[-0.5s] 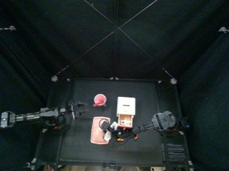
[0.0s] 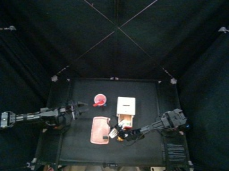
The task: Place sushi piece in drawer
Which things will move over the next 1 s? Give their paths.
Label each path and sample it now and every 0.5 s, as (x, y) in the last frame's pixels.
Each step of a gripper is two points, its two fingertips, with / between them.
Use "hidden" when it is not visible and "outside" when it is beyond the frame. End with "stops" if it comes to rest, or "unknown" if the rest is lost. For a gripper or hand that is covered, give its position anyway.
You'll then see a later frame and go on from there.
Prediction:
robot's right gripper: (108, 128)/(111, 124) (121, 122)/(125, 120) (121, 122)/(126, 119)

